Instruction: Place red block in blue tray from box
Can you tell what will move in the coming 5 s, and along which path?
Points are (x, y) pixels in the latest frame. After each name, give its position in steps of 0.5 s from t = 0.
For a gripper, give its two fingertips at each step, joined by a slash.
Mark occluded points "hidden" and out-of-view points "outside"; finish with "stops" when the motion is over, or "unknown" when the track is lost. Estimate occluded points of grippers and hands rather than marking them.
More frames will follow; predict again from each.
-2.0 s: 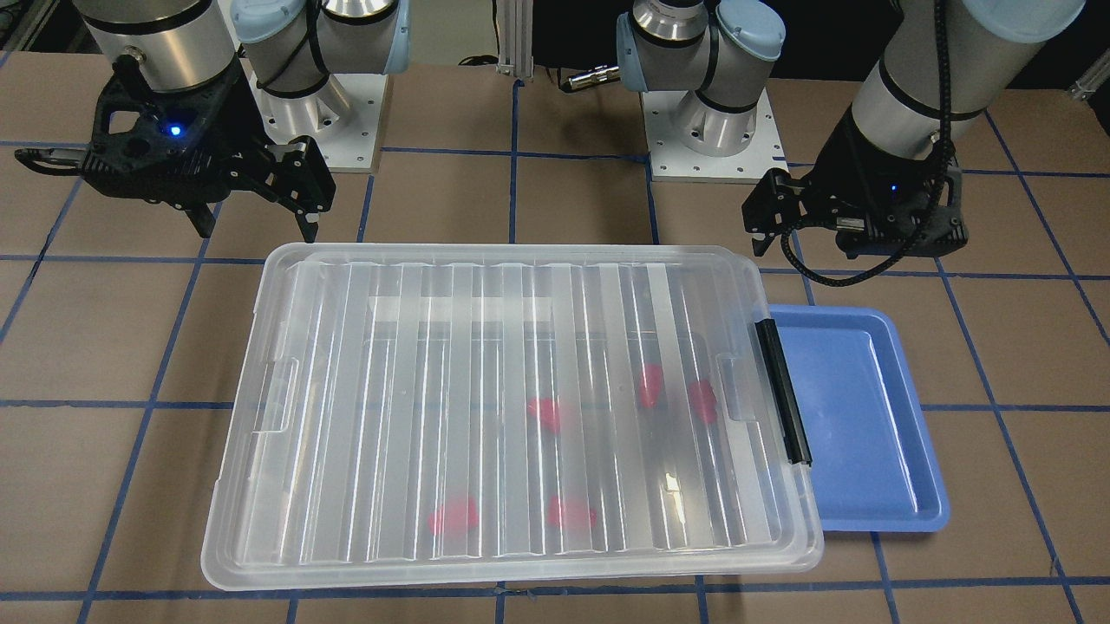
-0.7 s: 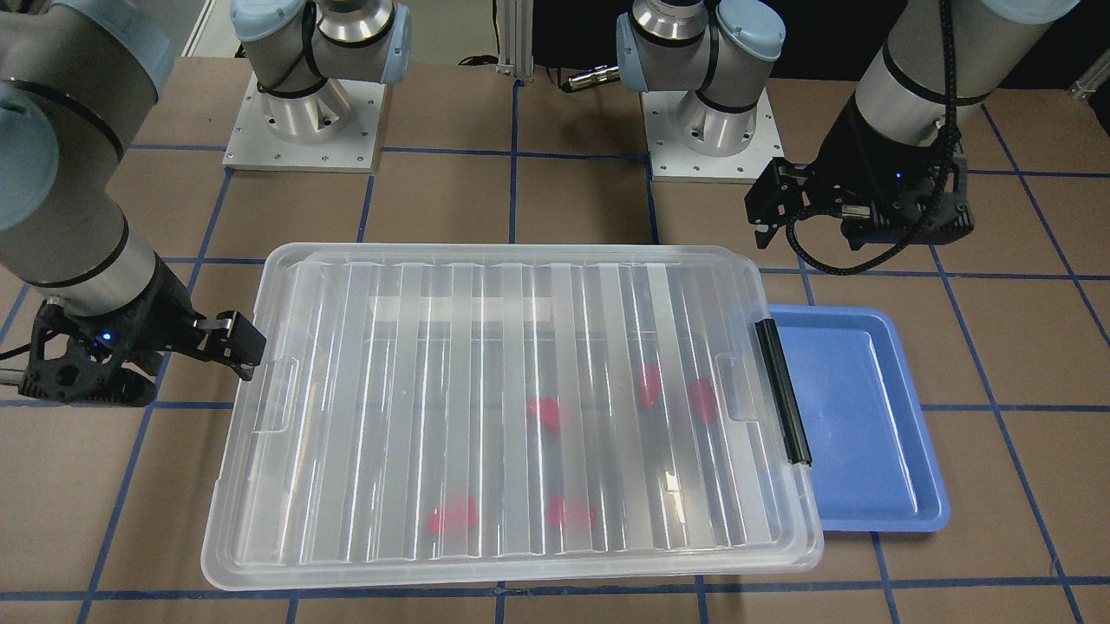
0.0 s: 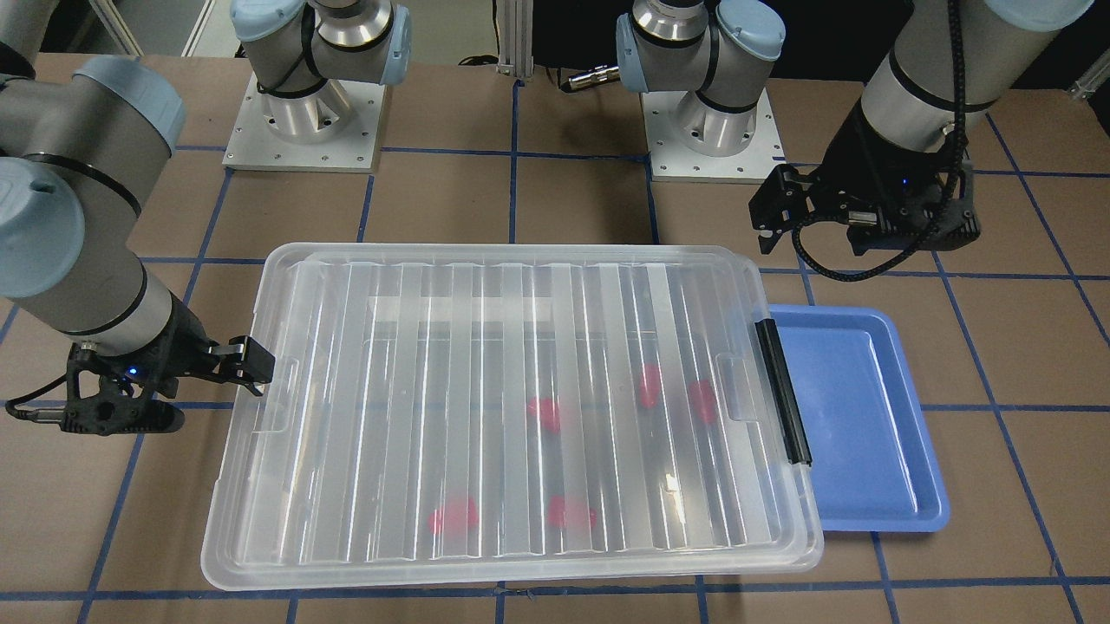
clear plastic box lid: (512, 407) (442, 407) (373, 407) (337, 405) (300, 403) (283, 402) stops
red block: (649, 385) (649, 385) (649, 385) (649, 385) (649, 385) (649, 385) (649, 385) (649, 385) (649, 385) (649, 385) (675, 380)
robot's left gripper: (854, 248)/(771, 246) (856, 254)/(773, 252) (848, 277)/(766, 273) (800, 323)/(723, 316) (746, 351)/(673, 339) (717, 374)/(650, 358) (699, 384)/(638, 365) (686, 382)/(629, 363) (679, 382)/(628, 366) (661, 381)/(643, 376) (677, 385)/(659, 380)
robot's right gripper: (258, 387)/(177, 389) (217, 393)/(135, 398) (127, 391)/(44, 395) (59, 379)/outside (35, 374)/outside (14, 366)/outside (40, 300)/outside (180, 269)/(81, 265) (278, 251)/(184, 246) (295, 250)/(202, 245) (296, 251)/(202, 247)

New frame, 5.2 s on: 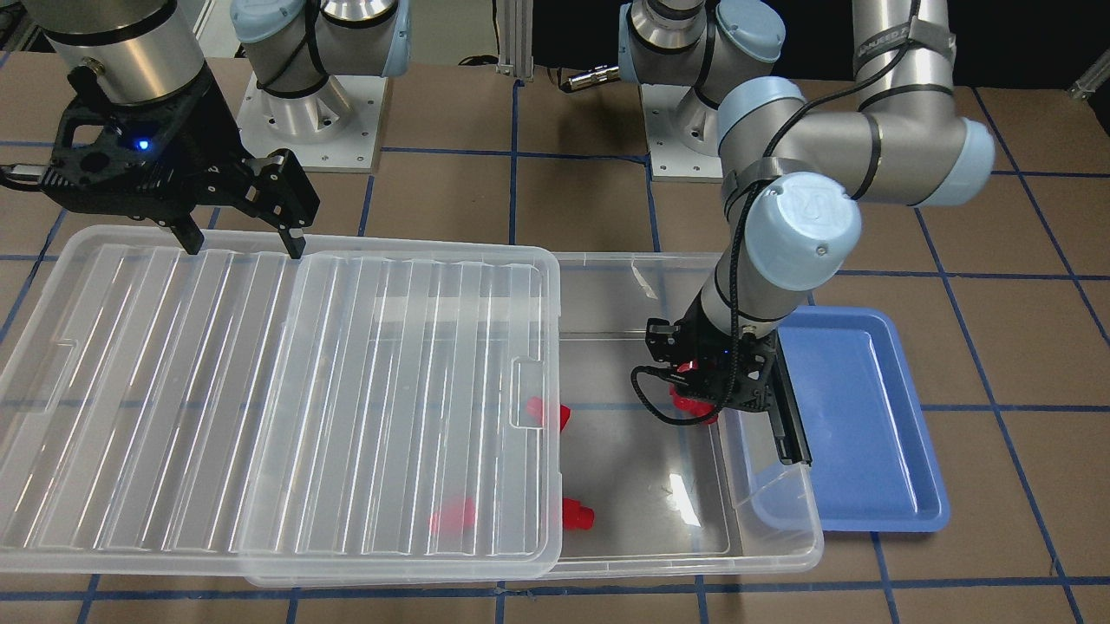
clear plastic box lid: (283, 402) (283, 402) (283, 402) (283, 402) (283, 402) (301, 403) (337, 406) (372, 408) (425, 409) (497, 408) (516, 407)
red block: (687, 378) (760, 377) (833, 377) (888, 379) (869, 392) (857, 400) (850, 402) (843, 404) stops
robot's left gripper: (695, 377)/(675, 373) (799, 348)/(777, 347) (900, 351)/(880, 351) (888, 367)/(870, 366) (865, 385)/(849, 383) (861, 393)/(844, 391) (868, 395)/(837, 391) (920, 388)/(858, 382) (979, 337)/(904, 329) (946, 263)/(865, 256) (873, 244)/(789, 235)
robot's right gripper: (296, 251)/(202, 247) (296, 255)/(203, 250) (273, 262)/(180, 257) (86, 287)/outside outside outside (21, 381)/outside (80, 394)/outside (161, 405)/(79, 410) (223, 407)/(141, 409) (229, 406)/(144, 407)

